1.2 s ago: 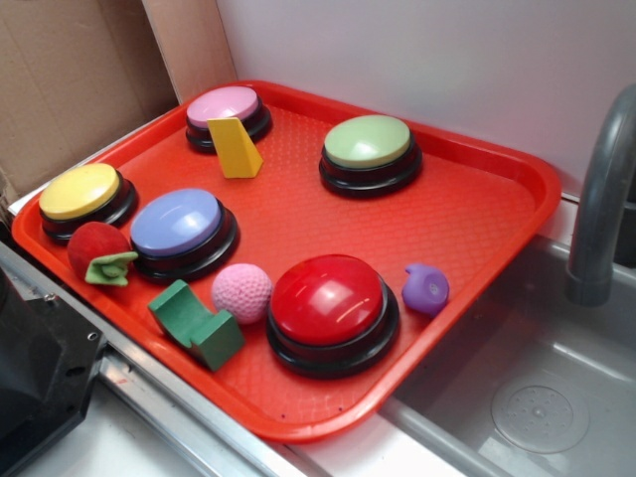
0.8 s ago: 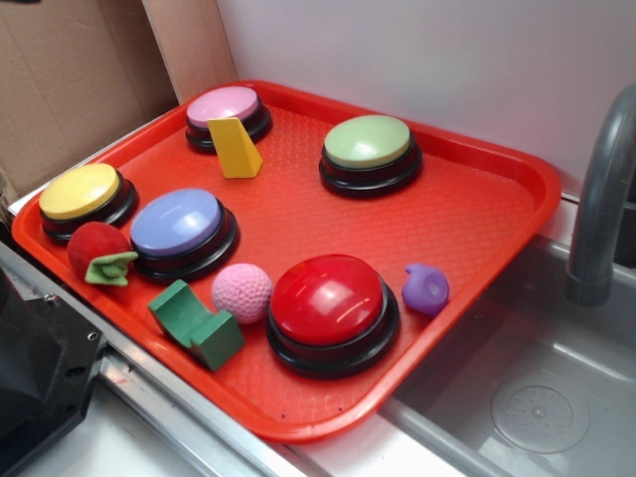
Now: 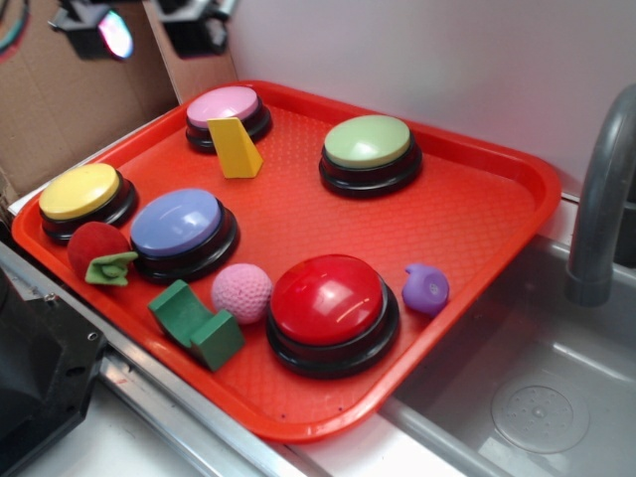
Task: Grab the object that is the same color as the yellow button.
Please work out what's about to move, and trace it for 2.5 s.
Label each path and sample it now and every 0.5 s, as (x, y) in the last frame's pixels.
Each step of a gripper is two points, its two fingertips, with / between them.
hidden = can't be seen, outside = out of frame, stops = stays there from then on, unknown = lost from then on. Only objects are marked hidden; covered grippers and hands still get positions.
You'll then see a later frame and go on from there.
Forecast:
yellow wedge block: (236, 150) (236, 150) (237, 150) (229, 130) (213, 98) (197, 66)
robot's right gripper: (121, 68)/(196, 64) (184, 118)/(254, 114) (209, 151)/(274, 150) (221, 156)/(273, 155) (208, 135)/(257, 137) (190, 78)/(237, 89)

